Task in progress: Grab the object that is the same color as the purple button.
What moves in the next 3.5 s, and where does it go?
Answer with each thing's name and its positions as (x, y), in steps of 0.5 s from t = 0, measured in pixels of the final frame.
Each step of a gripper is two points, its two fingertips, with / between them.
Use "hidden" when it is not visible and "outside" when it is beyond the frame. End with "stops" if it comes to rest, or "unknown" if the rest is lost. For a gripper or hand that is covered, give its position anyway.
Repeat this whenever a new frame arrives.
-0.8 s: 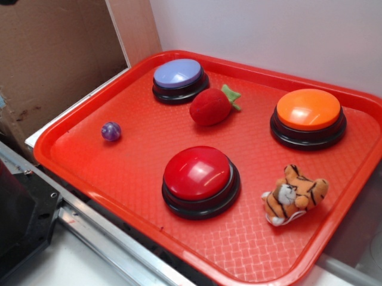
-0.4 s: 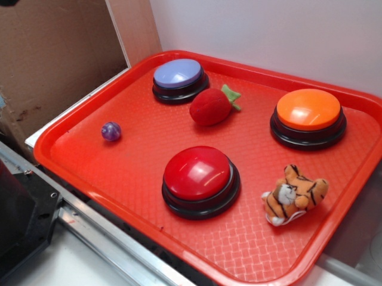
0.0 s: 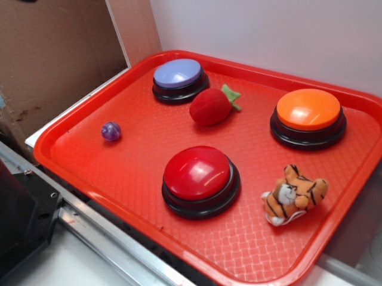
purple marble: (111, 132) (111, 132) (111, 132) (111, 132) (111, 132) (110, 127) (104, 105) (98, 82)
robot's right gripper: outside (37, 21)/(58, 33) (56, 61)/(75, 77) (67, 78)/(86, 94) (96, 107)/(113, 124) (103, 123)/(121, 140) (111, 136)/(125, 149) (105, 107)/(121, 117)

